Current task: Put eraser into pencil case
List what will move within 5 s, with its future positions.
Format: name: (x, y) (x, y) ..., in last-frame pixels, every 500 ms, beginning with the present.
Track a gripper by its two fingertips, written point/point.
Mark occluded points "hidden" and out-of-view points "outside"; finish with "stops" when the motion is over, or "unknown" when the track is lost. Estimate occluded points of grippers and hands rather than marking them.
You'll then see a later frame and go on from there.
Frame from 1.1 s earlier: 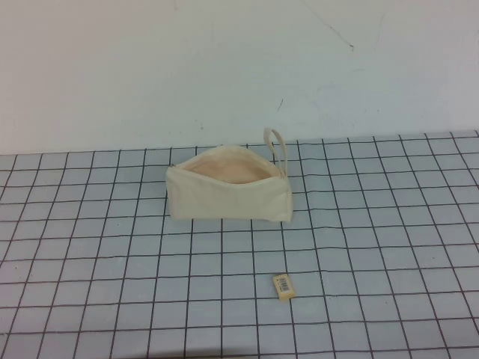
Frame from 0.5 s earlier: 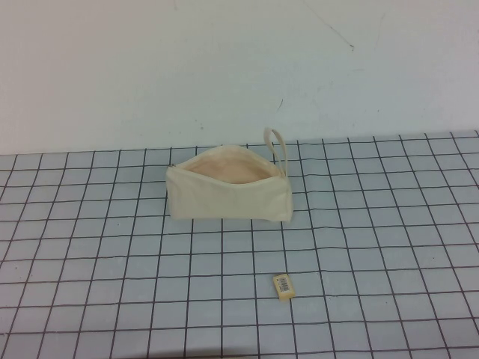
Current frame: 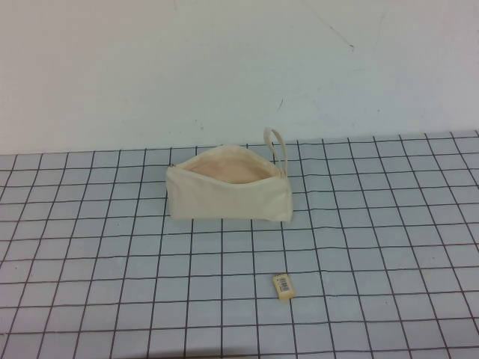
robot's right gripper: outside outside outside outside (453, 237)/(453, 237) (293, 266)/(295, 264) (272, 292)/(289, 274) (272, 275)/(281, 265) (206, 124)/(224, 105) (213, 109)/(235, 87) (304, 51)/(304, 51)

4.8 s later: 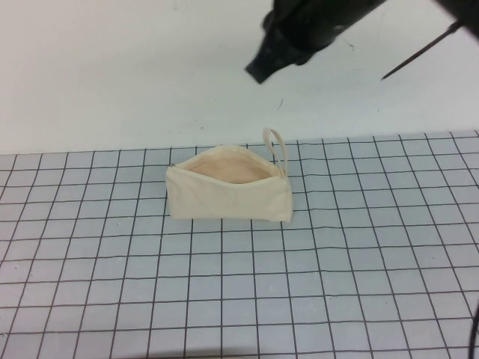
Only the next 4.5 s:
robot's right gripper: (273, 55)/(274, 53) (344, 77)/(344, 77) (403, 245)/(404, 245) (404, 352)/(404, 352) outside outside outside outside stops

